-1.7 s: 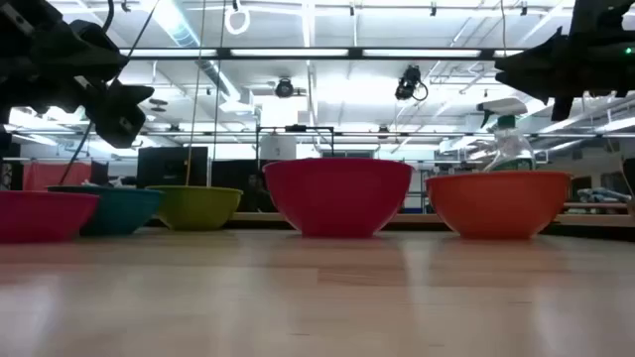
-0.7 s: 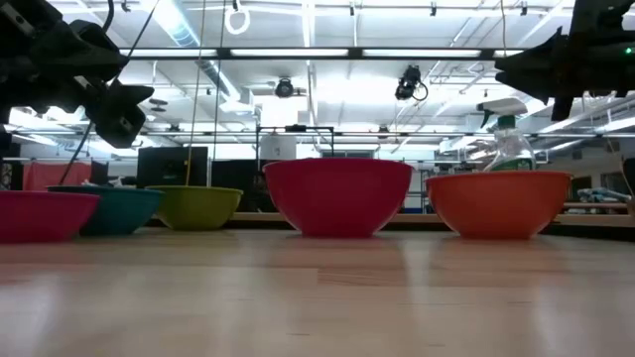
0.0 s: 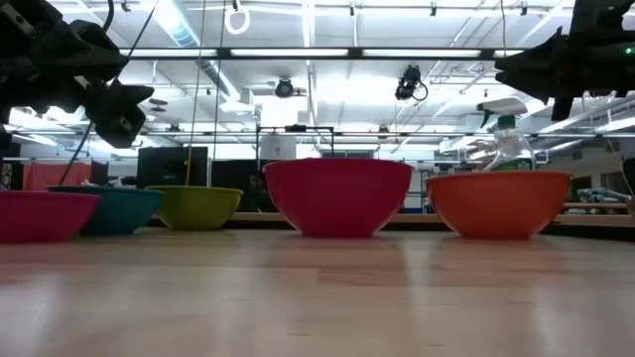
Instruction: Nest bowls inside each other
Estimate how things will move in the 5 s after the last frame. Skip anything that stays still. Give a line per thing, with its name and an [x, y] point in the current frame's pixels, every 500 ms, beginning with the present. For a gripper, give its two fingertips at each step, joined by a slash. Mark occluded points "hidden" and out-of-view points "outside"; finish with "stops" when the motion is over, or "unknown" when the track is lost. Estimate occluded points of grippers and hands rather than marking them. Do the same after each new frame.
orange bowl: [499, 204] [499, 204] [499, 204] [499, 204] [499, 204] [499, 204] [499, 204] [499, 204] [511, 204] [549, 191] [502, 144]
robot's left gripper: [148, 90]/[125, 63] [148, 90]/[125, 63] [152, 58]/[128, 29] [150, 52]/[125, 21] outside [170, 12]/outside [186, 30]/[172, 7] [185, 35]/[171, 12] stops
robot's right gripper: [494, 65]/[495, 77] [494, 65]/[495, 77] [494, 65]/[495, 77] [495, 64]/[495, 76] outside [419, 5]/[425, 16] [482, 129]/[486, 125] [530, 177]/[530, 162] [533, 194]/[532, 184] [556, 188]/[556, 186] [502, 116]/[502, 115]

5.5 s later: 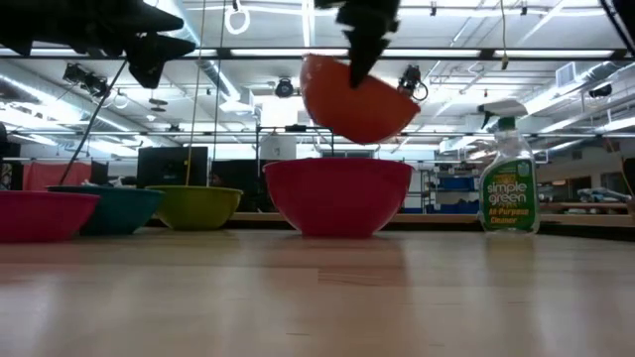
orange bowl: [357, 101] [335, 178] hidden hidden hidden hidden hidden hidden hidden hidden hidden
lime green bowl: [195, 207] [195, 207] [195, 207] [195, 207] [195, 207] [192, 207] [187, 206] [183, 198] [197, 180] [230, 148] [276, 119]
robot's left gripper: [194, 47]/[183, 27] [184, 88]/[179, 75] [187, 105]/[183, 95] [185, 124]/[184, 117] [206, 159]/[212, 161] [226, 177]/[231, 182] [210, 197]/[214, 203] [204, 202]/[204, 202] [218, 183]/[218, 183] [244, 145]/[244, 146] [287, 112]/[287, 112]
robot's right gripper: [355, 86]/[356, 86] [330, 158]/[331, 157] [335, 160]/[338, 158] [357, 112]/[363, 110] [385, 91]/[394, 94] [383, 82]/[392, 84] [381, 81]/[389, 83] [380, 81]/[389, 83] [380, 81]/[389, 83] [397, 130]/[407, 131] [411, 132]/[422, 132]

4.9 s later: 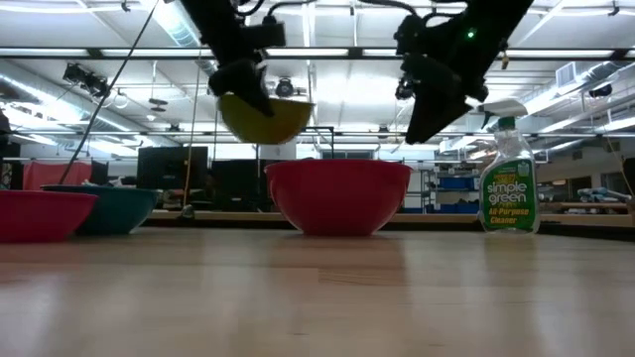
lime green bowl: [265, 119] [314, 130] [331, 176] hidden hidden hidden hidden hidden hidden hidden hidden
teal bowl: [100, 209] [100, 209] [100, 209] [100, 209] [100, 209] [100, 209] [100, 209] [102, 209] [105, 209] [110, 209] [120, 207]
robot's left gripper: [273, 115]/[273, 115] [309, 128]/[309, 128] [324, 168]/[323, 169] [335, 159]/[329, 166] [302, 96]/[295, 97] [194, 125]/[178, 118] [155, 129]/[140, 127] [151, 165]/[152, 165] [130, 192]/[132, 193] [135, 187]/[137, 185] [143, 190]/[147, 189]
robot's right gripper: [408, 142]/[418, 142] [429, 107]/[439, 111] [429, 116]/[438, 118] [428, 115]/[438, 118] [426, 114]/[436, 117] [401, 114]/[412, 119] [386, 121]/[396, 126] [382, 110]/[391, 118] stops

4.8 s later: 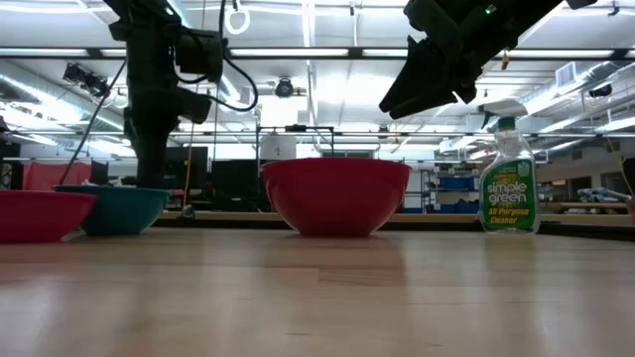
teal bowl: [112, 209] [132, 203] [152, 196] [186, 190] [242, 184] [299, 177] [332, 174] hidden hidden hidden hidden
robot's left gripper: [151, 177]/[156, 174] [145, 201]/[148, 201] [142, 208]/[142, 208] [177, 163]/[177, 163] [261, 113]/[261, 113] [327, 145]/[326, 145] [325, 169]/[320, 173] [283, 100]/[267, 102] [160, 103]/[132, 86] [112, 185]/[78, 183] [107, 210]/[74, 210]
robot's right gripper: [382, 108]/[392, 116] [380, 106]/[390, 114] [381, 106]/[390, 114] [381, 106]/[390, 114] [380, 105]/[390, 114] [404, 95]/[412, 103] [407, 86]/[415, 95] [407, 88]/[415, 97] [364, 89]/[375, 99] [316, 104]/[331, 111] [301, 114]/[315, 122]

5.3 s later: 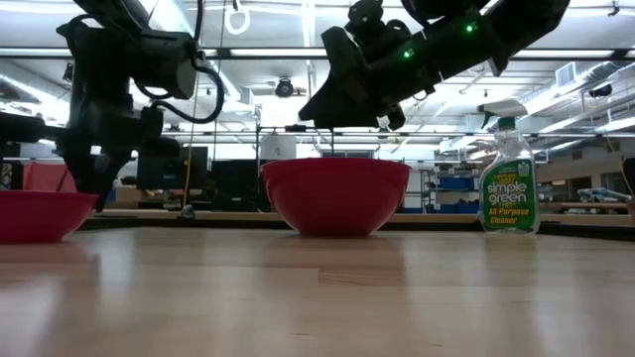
small pink bowl: [38, 216] [197, 122] hidden hidden hidden hidden hidden hidden hidden hidden hidden
robot's left gripper: [92, 210]/[90, 210] [214, 120]/[214, 120] [296, 132]/[296, 132] [326, 176]/[327, 176] [325, 138]/[324, 137] [325, 140]/[326, 141] [329, 172]/[333, 176] [325, 152]/[328, 159] [316, 175]/[319, 182] [318, 147]/[321, 155] [295, 70]/[297, 68]
robot's right gripper: [301, 115]/[315, 123] [344, 106]/[358, 115] [353, 133]/[366, 143] [389, 140]/[400, 147] [396, 133]/[408, 140] [393, 123]/[406, 129] [389, 120]/[401, 126] [387, 118]/[400, 125] [386, 117]/[399, 124] [385, 114]/[398, 120] [391, 93]/[400, 100]

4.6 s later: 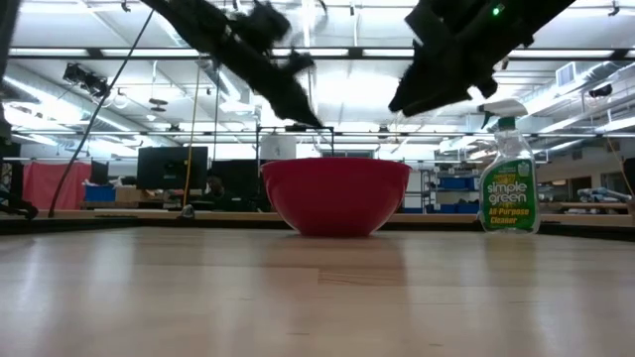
robot's left gripper: [320, 126]/[323, 130] [283, 65]/[285, 61] [235, 60]/[231, 48] [211, 94]/[205, 83] [193, 106]/[186, 97] [182, 114]/[172, 105] [180, 120]/[171, 107] stops
robot's right gripper: [390, 111]/[403, 116] [400, 97]/[407, 104] [447, 106]/[451, 116] [480, 99]/[482, 111] [484, 115]/[487, 126] [484, 107]/[487, 118] stops

